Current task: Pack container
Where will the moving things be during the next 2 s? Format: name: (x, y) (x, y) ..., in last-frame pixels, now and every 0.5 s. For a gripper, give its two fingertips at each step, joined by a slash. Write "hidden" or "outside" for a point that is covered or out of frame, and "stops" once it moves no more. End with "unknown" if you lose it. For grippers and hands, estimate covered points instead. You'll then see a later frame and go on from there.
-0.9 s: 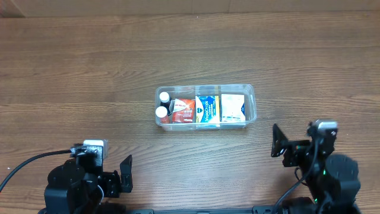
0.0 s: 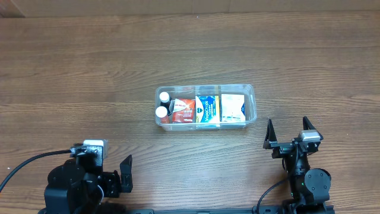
robot's left gripper: (94, 156)/(130, 158) (94, 156)/(130, 158) (94, 140)/(128, 139) (99, 128)/(130, 127) (99, 128)/(130, 126)

